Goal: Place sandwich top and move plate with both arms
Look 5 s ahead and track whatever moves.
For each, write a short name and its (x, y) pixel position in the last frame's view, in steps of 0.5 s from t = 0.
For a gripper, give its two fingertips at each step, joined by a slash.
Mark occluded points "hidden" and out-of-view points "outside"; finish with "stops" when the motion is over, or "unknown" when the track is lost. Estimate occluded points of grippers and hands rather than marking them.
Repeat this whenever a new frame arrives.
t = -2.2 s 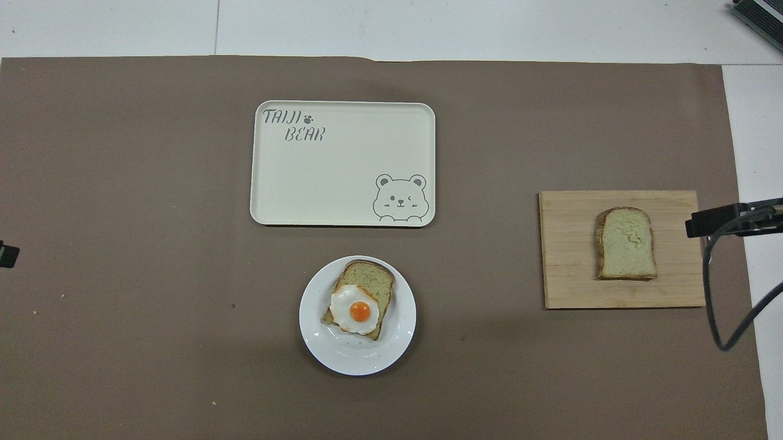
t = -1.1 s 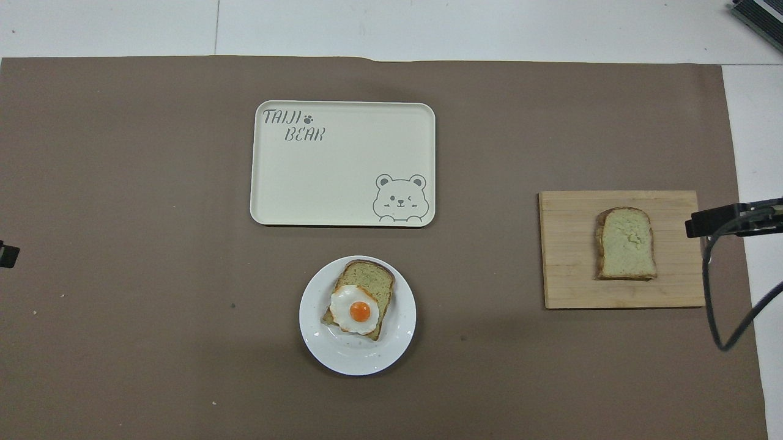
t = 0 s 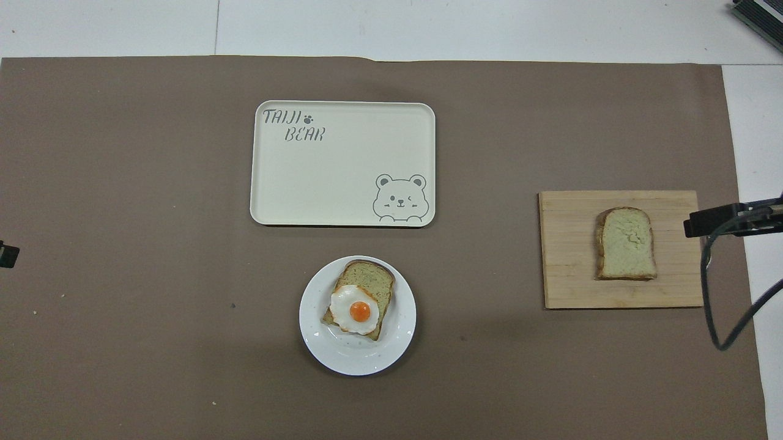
robot's right gripper: (761, 223)/(691, 228) (761, 223)/(691, 227) (761, 222)/(691, 227) (761, 222)/(691, 227) (758, 224)/(689, 228) (746, 214)/(679, 218) (747, 216)/(683, 217) (737, 208)/(677, 209) (704, 197)/(652, 201) (692, 208)/(648, 206) (664, 224)/(625, 220)

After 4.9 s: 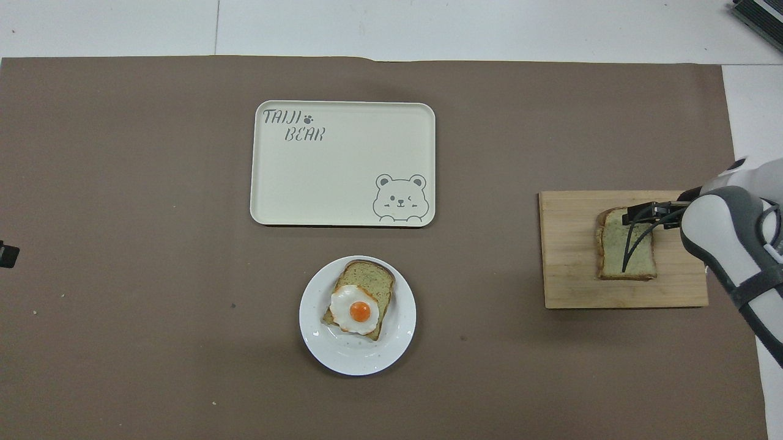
plain bread slice: (626, 243) (626, 243) (627, 243) (627, 241) (631, 236) (633, 234) (582, 235) (498, 239) (414, 255) (363, 268) (356, 279)
robot's right gripper: (665, 223)/(626, 219) (659, 230)/(622, 226) (645, 229)/(628, 228) (640, 228)/(633, 228) (646, 218)/(640, 218) (658, 218)/(652, 219) (603, 215)/(597, 217) (514, 218)/(507, 219) (438, 236)/(431, 236) (375, 258)/(368, 258) (377, 268)/(370, 269)

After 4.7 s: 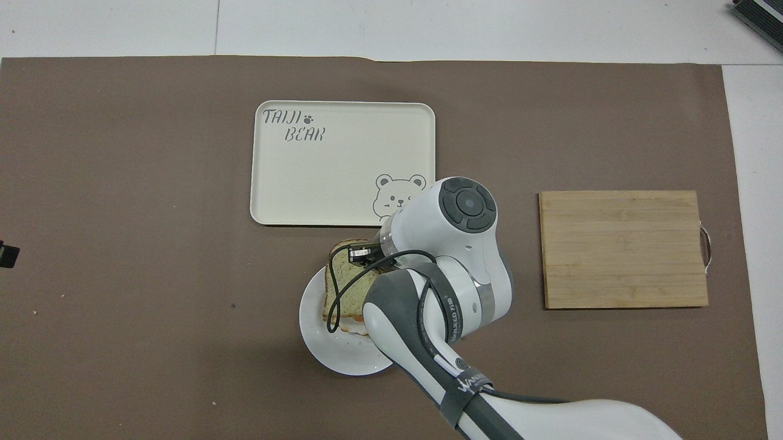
robot's left gripper: (6, 258)/outside (6, 258)/outside (6, 258)/outside (6, 258)/outside (6, 258)/outside (6, 258)/outside (9, 258)/outside (37, 259)/outside (130, 262)/(82, 253) (211, 268)/(182, 275) (266, 297)/(246, 302)
robot's right gripper: (375, 262)/(368, 263) (376, 266)/(370, 266) (377, 263)/(370, 263) (391, 259)/(363, 261) (428, 231)/(385, 229) (490, 199)/(443, 201) (547, 192)/(497, 192) (619, 197)/(563, 191) (695, 191)/(633, 188) (765, 194)/(694, 188) (776, 213)/(704, 207)

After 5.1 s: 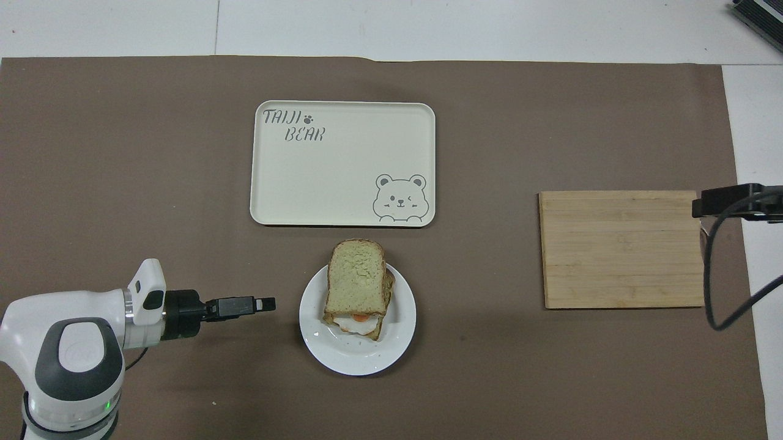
plain bread slice: (357, 277) (357, 277) (357, 277) (360, 278) (366, 272) (354, 237) (342, 164) (327, 133) (324, 122) stops
round white plate: (357, 315) (357, 315) (358, 315) (361, 316) (365, 311) (357, 277) (351, 207) (331, 172) (330, 160) stops
bread slice with fried egg: (360, 301) (360, 301) (360, 301) (364, 302) (368, 296) (358, 262) (351, 190) (331, 157) (329, 147) stops
robot's left gripper: (271, 301)/(252, 305) (300, 311)/(287, 312) (315, 316)/(306, 315) (315, 315)/(314, 315) (321, 314)/(320, 313) (307, 282)/(306, 282) (301, 214)/(301, 214) (285, 180)/(284, 181) (287, 169)/(286, 170) (289, 168)/(283, 174) (268, 162)/(244, 172)

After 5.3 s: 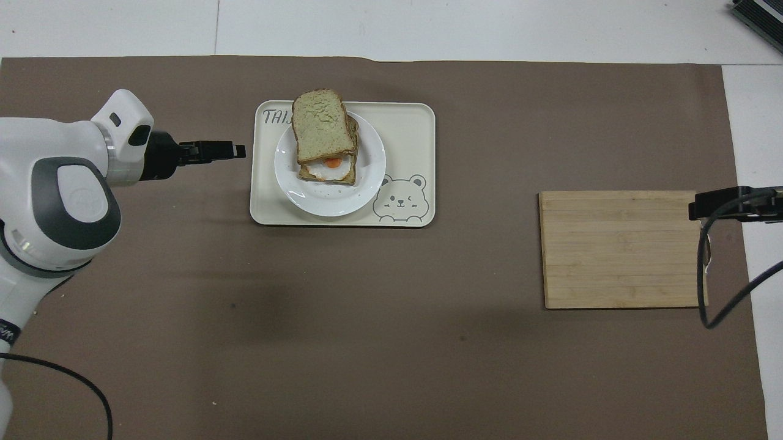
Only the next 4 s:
robot's left gripper: (239, 150)/(204, 154) (146, 140)/(93, 123) (68, 173)/(0, 148) (15, 195)/outside outside (4, 225)/outside (18, 225)/outside (36, 227)/outside (28, 226)/outside

